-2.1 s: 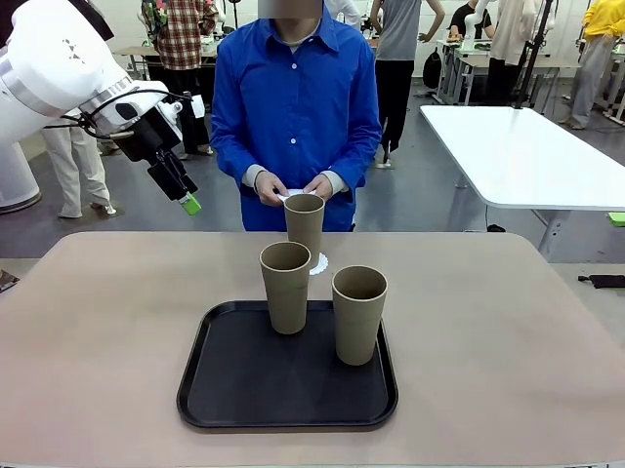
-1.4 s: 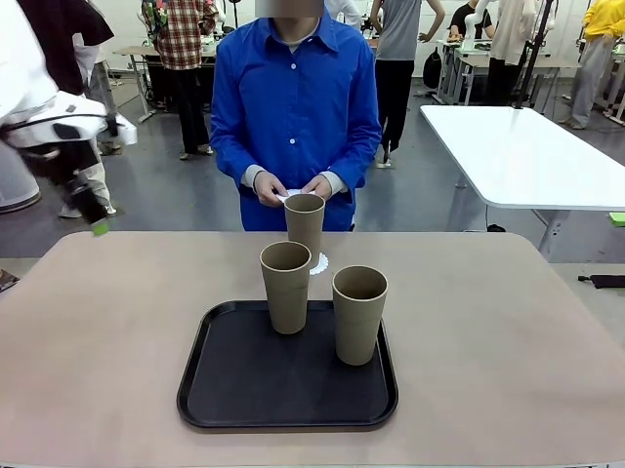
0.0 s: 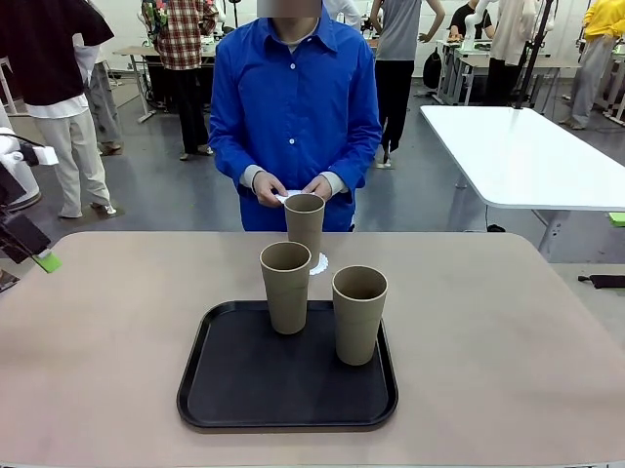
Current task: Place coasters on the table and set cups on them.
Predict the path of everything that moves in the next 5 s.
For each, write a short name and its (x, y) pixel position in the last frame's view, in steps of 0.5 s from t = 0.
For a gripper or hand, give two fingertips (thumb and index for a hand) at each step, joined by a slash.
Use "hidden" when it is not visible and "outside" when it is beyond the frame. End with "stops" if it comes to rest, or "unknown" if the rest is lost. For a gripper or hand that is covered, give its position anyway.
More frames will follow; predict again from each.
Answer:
white scalloped paper coaster: (296, 196) (296, 196) (297, 195) (296, 195) (294, 194) (250, 202) (176, 222) (149, 248) (123, 274) (117, 279) (117, 279)
white scalloped paper coaster: (296, 197) (297, 197) (297, 196) (298, 196) (299, 196) (302, 196) (303, 195) (299, 196) (295, 197) (288, 197) (280, 197)
hand on the left: (287, 196)/(282, 202) (287, 195)/(282, 201) (286, 194)/(282, 201) (284, 194)/(281, 200) (279, 193)/(280, 199) (235, 198)/(234, 203) (177, 206)/(170, 210) (178, 209)/(182, 213) (179, 213)/(194, 216) (202, 209)/(213, 214) (230, 204)/(235, 210)
hand on the right: (302, 192)/(311, 199) (305, 192)/(312, 199) (308, 191)/(314, 198) (310, 191)/(315, 198) (310, 192)/(316, 198) (311, 192)/(316, 198) (309, 191)/(313, 197) (305, 192)/(310, 197) (301, 192)/(306, 198) (294, 193)/(301, 198) (287, 193)/(295, 199)
robot's left gripper: (53, 269)/(25, 259) outside outside outside outside stops

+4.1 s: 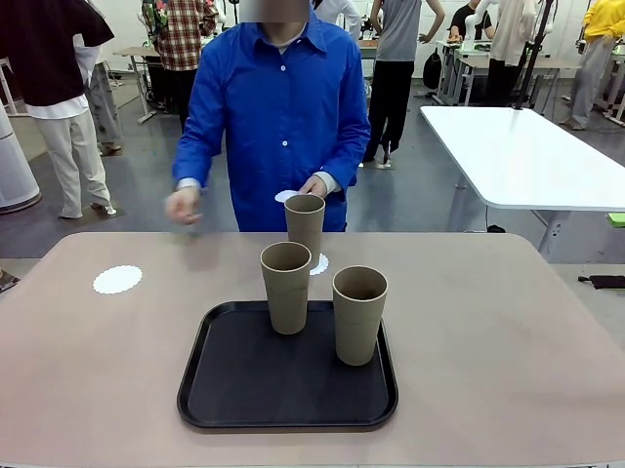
white scalloped paper coaster: (294, 197) (286, 197) (279, 197) (271, 197) (288, 197) (296, 198) (302, 198) (304, 197) (303, 197) (301, 196) (299, 193)
hand on the left: (180, 214)/(196, 216) (208, 208)/(218, 213) (236, 203)/(239, 209) (264, 198)/(261, 206) (280, 198)/(276, 206) (286, 197)/(282, 206) (292, 196)/(288, 204) stops
hand on the right: (300, 192)/(306, 198) (293, 193)/(299, 198) (285, 193)/(293, 199) (278, 194)/(287, 199) (295, 192)/(303, 199) (306, 193)/(313, 200) (313, 193)/(318, 201) (312, 193)/(318, 200) (312, 193)/(318, 200) (310, 193)/(315, 200) (306, 191)/(313, 197)
robot's left gripper: outside outside outside outside outside outside outside (43, 179)/(57, 165) (125, 244)/(138, 211) (155, 284)/(171, 250) (156, 288)/(171, 255)

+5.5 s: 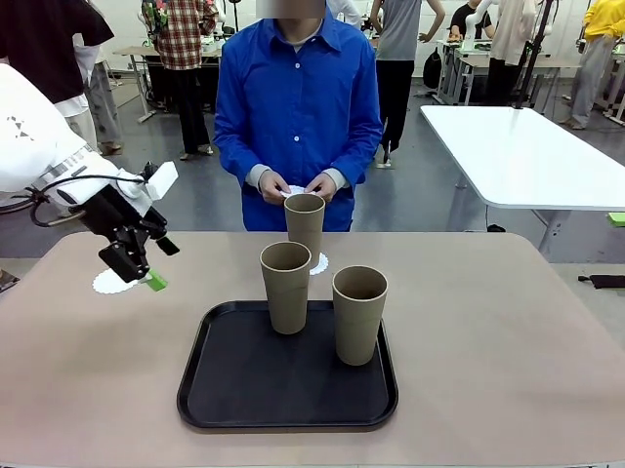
robot's left gripper: (163, 287)/(177, 254) (212, 290)/(217, 257) (226, 297)/(232, 268) (226, 293)/(232, 265) (231, 294)/(238, 267) (247, 300)/(257, 275) (252, 305)/(264, 280) (261, 309)/(274, 284) (271, 312)/(285, 287) (281, 313)/(295, 288) (292, 318)/(306, 294)

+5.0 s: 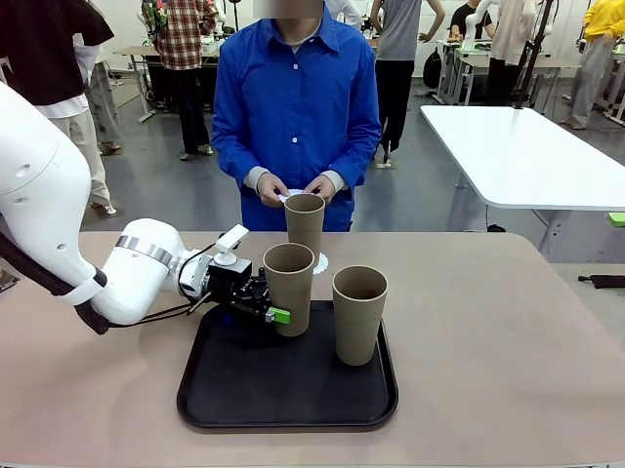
tall brown cup: (289, 290) (287, 279) (285, 267) (262, 192) (217, 185) (172, 179) (111, 171) (64, 162) (48, 157) (55, 160) (102, 201)
robot's left gripper: (292, 318)/(306, 294) (297, 318)/(309, 295) (291, 309)/(306, 286) (268, 226)/(286, 205) (268, 230)/(286, 210) (238, 220)/(252, 202) (124, 193)/(131, 180) (67, 179)/(71, 167) (66, 177)/(70, 165) (72, 180)/(76, 166) (114, 221)/(121, 206)

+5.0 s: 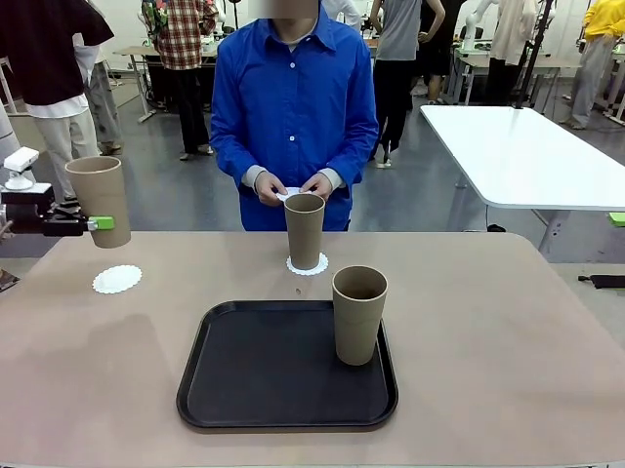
tall brown cup: (102, 201) (99, 220) (99, 235) (103, 243) (107, 246) stops
robot's left gripper: (114, 221)/(121, 206) (102, 238)/(114, 224) (109, 257)/(121, 244) (111, 262)/(124, 247) (116, 266)/(127, 250) (117, 266)/(129, 250) (113, 267)/(127, 249) (112, 267)/(126, 248) (110, 273)/(126, 254) (108, 272)/(125, 253) (105, 272)/(121, 252)

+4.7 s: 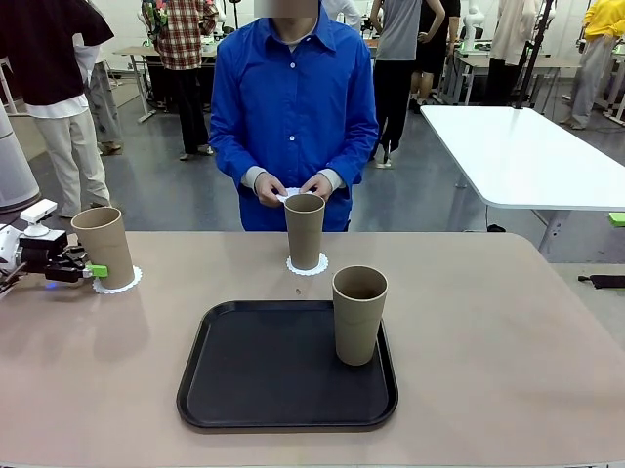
robot's left gripper: (107, 272)/(124, 253) (104, 271)/(121, 252) (101, 271)/(118, 252) (94, 270)/(111, 252) (74, 268)/(89, 251) (23, 248)/(23, 229) (21, 221)/(12, 206) (35, 200)/(19, 178) (23, 205)/(8, 181) stops

